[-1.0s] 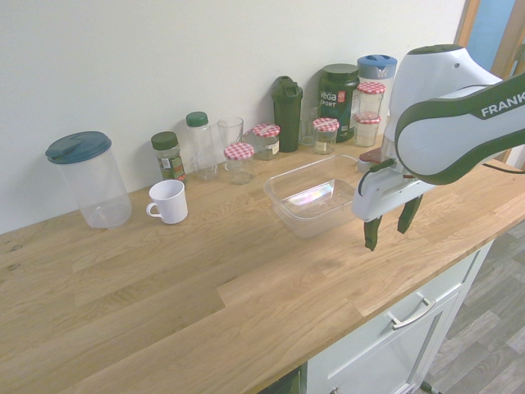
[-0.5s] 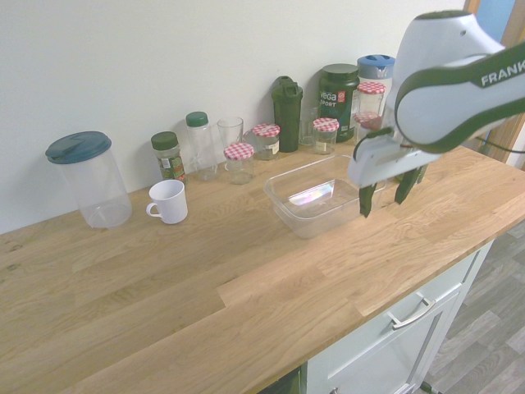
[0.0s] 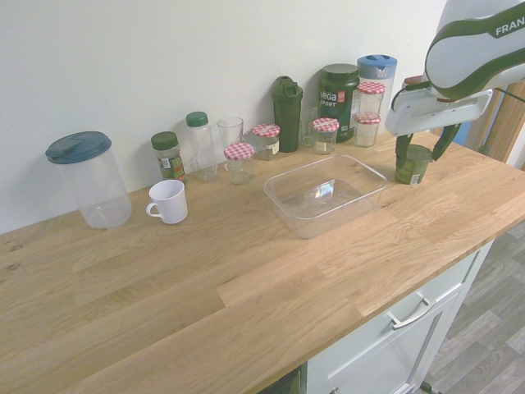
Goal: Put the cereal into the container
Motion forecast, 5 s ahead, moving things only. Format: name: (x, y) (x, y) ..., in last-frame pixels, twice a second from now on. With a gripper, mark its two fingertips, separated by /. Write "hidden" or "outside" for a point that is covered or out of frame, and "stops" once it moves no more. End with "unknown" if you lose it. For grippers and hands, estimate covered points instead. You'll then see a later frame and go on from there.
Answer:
green cereal cup: (413, 165) (413, 165) (411, 164) (409, 163) (398, 148) (379, 120) (339, 129) (309, 165) (305, 180) (301, 186) (301, 187)
robot gripper: (399, 167)/(434, 160) (406, 181)/(440, 175) (401, 179)/(433, 175) (394, 177)/(425, 174) (381, 160)/(411, 158) (362, 131)/(392, 129) (322, 141)/(353, 137) (295, 181)/(325, 172) (291, 195)/(321, 186) (287, 201)/(317, 192) (285, 202)/(317, 193)

